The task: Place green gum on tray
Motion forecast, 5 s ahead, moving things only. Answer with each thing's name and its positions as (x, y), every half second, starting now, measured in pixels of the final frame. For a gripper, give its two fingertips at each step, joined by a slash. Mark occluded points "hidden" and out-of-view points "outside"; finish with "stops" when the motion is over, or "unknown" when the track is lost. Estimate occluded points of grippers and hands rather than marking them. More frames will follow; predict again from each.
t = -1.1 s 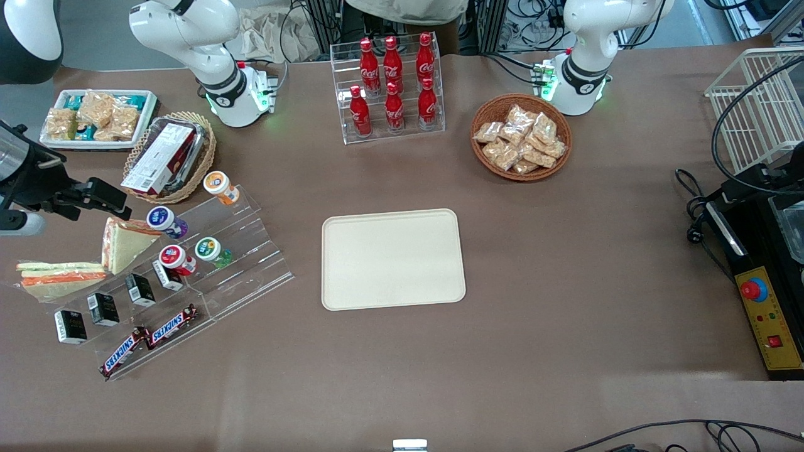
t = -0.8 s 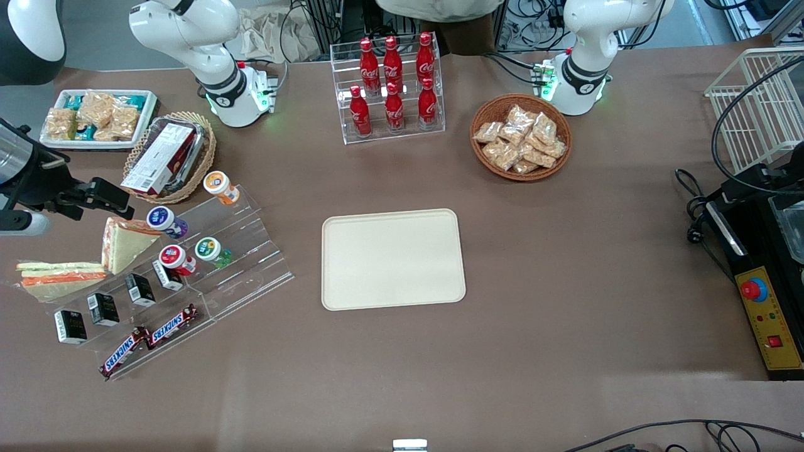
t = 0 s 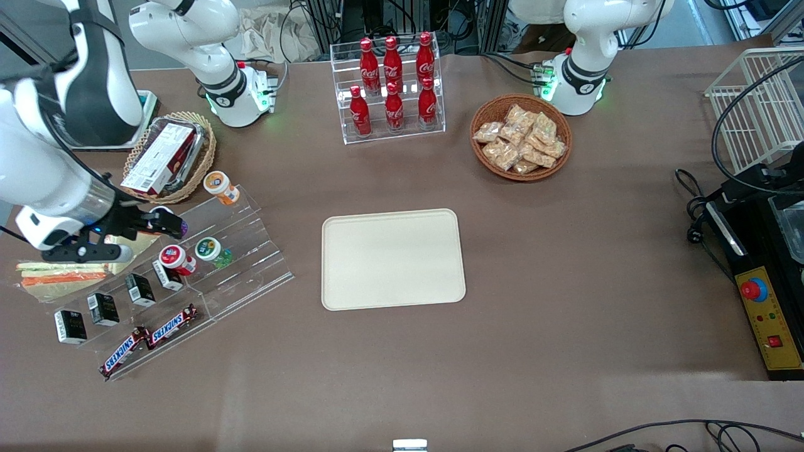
green gum bottle: (214, 251) (214, 251) (214, 251) (214, 251) (213, 254) (198, 249) (180, 226) (242, 208) (321, 220) (344, 233) (344, 235)
gripper: (137, 236)/(179, 235) (170, 248)/(208, 247) (186, 254)/(221, 253) (196, 253)/(229, 251) (203, 254)/(225, 252) (184, 249)/(208, 247) (149, 221)/(177, 219) (225, 194)/(253, 197) (321, 216)/(344, 222) (337, 226)/(356, 231) (333, 227)/(353, 232)

